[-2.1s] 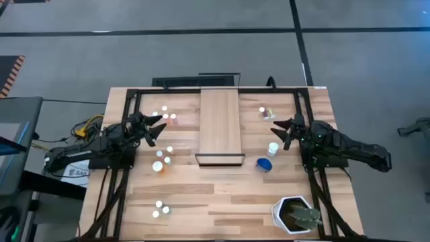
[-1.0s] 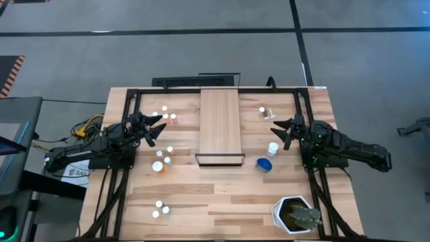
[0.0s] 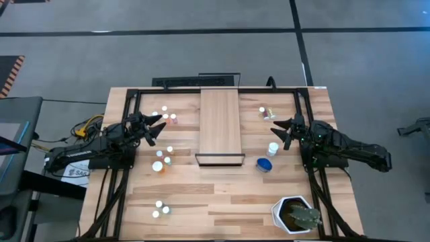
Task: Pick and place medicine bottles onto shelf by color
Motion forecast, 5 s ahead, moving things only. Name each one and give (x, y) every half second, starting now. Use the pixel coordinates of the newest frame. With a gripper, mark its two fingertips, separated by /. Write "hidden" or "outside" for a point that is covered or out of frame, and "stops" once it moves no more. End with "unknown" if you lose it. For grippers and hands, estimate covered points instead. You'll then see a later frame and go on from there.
robot's left gripper: (163, 117)/(167, 123) (164, 119)/(165, 122) (162, 118)/(162, 125) (175, 115)/(181, 123) (172, 114)/(180, 120) (171, 110)/(180, 116) (169, 106)/(178, 112) (170, 112)/(178, 118) (171, 112)/(179, 118) (173, 115)/(177, 117) (180, 110)/(183, 112)

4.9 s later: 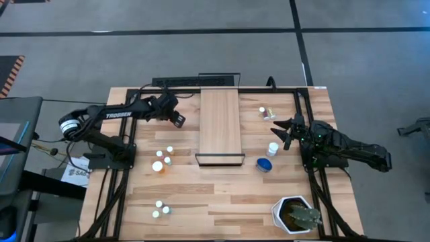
robot's left gripper: (177, 112)/(180, 114) (192, 103)/(195, 106) (212, 99)/(214, 102) (220, 93)/(222, 97) (216, 91)/(219, 95) (215, 92)/(217, 95) (215, 91)/(218, 94) (215, 88)/(219, 92) (201, 88)/(206, 93) (167, 104)/(174, 106) (161, 107)/(170, 109)

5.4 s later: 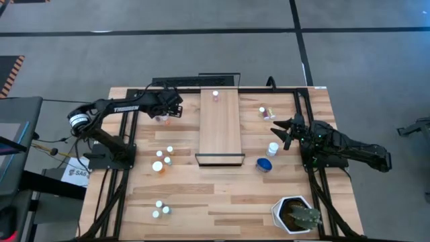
robot's left gripper: (161, 107)/(170, 109) (163, 108)/(170, 110) (170, 106)/(174, 107) (191, 95)/(195, 96) (203, 93)/(206, 95) (204, 94)/(207, 96) (204, 93)/(207, 96) (204, 91)/(209, 94) (200, 87)/(204, 91) (166, 103)/(172, 105) (162, 116)/(168, 118)

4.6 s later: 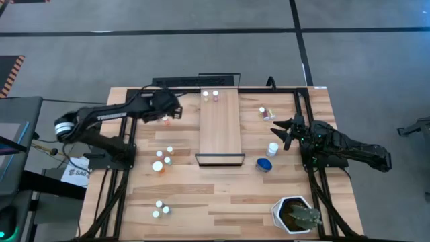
orange medicine bottle with white cap: (166, 120) hidden hidden hidden hidden hidden hidden hidden hidden (207, 106) hidden
robot's left gripper: (163, 107)/(169, 109) (162, 116)/(169, 117) (162, 118)/(171, 120) (168, 119)/(172, 120) (183, 109)/(186, 109) (201, 101)/(203, 102) (206, 106)/(208, 107) (204, 106)/(208, 108) (203, 102)/(208, 105) (202, 99)/(206, 104) (207, 94)/(211, 99)

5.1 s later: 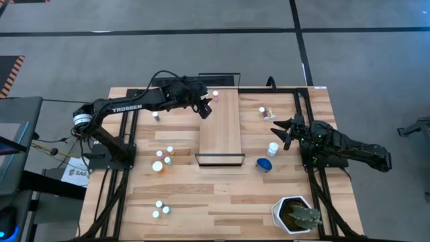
robot's left gripper: (208, 93)/(212, 99) (211, 89)/(215, 94) (213, 86)/(217, 91) (212, 79)/(216, 85) (208, 74)/(212, 80) (207, 75)/(212, 80) (206, 78)/(210, 83) stops
robot's right gripper: (270, 129)/(273, 122) (273, 121)/(275, 114) (283, 103)/(287, 100) (284, 97)/(290, 96) (272, 96)/(278, 94) (268, 94)/(274, 92) (264, 99)/(272, 97) (259, 105)/(267, 103) (256, 110)/(264, 107) (256, 112)/(264, 109) (258, 111)/(262, 110)

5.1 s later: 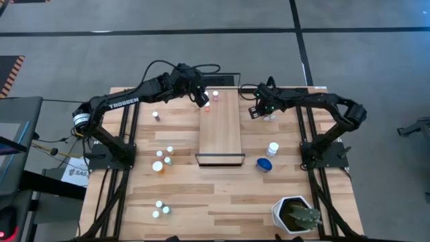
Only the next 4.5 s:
robot's left gripper: (202, 80)/(206, 85) (197, 81)/(201, 86) (194, 83)/(199, 88) (191, 84)/(195, 89) (183, 87)/(188, 92) (178, 88)/(182, 93) (172, 83)/(177, 88) stops
robot's right gripper: (258, 111)/(262, 110) (244, 103)/(249, 101) (238, 94)/(242, 92) (231, 94)/(235, 92) (226, 95)/(230, 92) stops

